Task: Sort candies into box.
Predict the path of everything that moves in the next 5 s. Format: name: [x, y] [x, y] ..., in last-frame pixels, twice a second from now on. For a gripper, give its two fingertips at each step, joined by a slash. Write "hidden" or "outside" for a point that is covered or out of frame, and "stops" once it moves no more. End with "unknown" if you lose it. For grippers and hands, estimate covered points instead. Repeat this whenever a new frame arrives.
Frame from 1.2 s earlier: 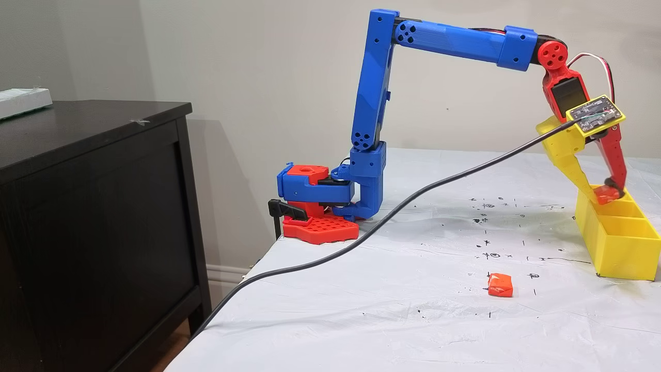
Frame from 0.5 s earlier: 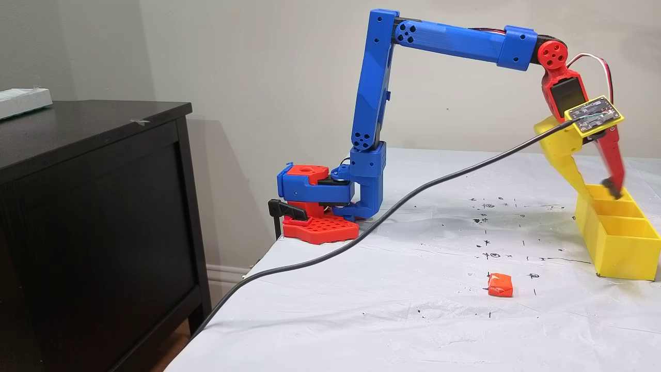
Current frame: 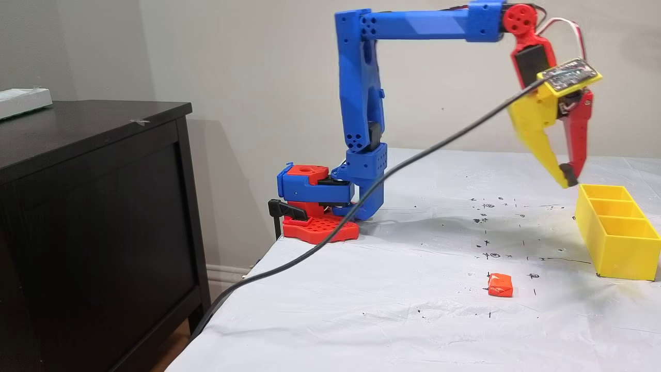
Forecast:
red wrapped candy: [500, 285] [500, 285] [500, 285] [500, 285] [500, 285] [497, 285] [514, 276] [589, 207] [615, 191] [618, 197] hidden
yellow and red gripper: [566, 187]/[573, 186] [516, 228]/[524, 227] [482, 259]/[507, 257] [475, 272]/[534, 270] [477, 284]/[534, 285] [480, 289]/[519, 292] [502, 282]/[528, 283] [578, 216]/[603, 210] [604, 199]/[630, 195] [606, 205]/[633, 201] [605, 207]/[655, 192]

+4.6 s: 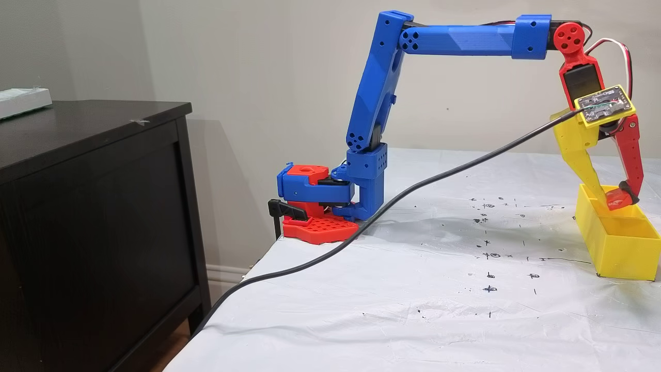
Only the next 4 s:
yellow and red gripper: [606, 207]/[633, 203] [605, 208]/[660, 189] [586, 196]/[615, 187] [565, 189]/[572, 187] [533, 197]/[539, 195] [501, 205]/[507, 202] [481, 211]/[486, 208] stops

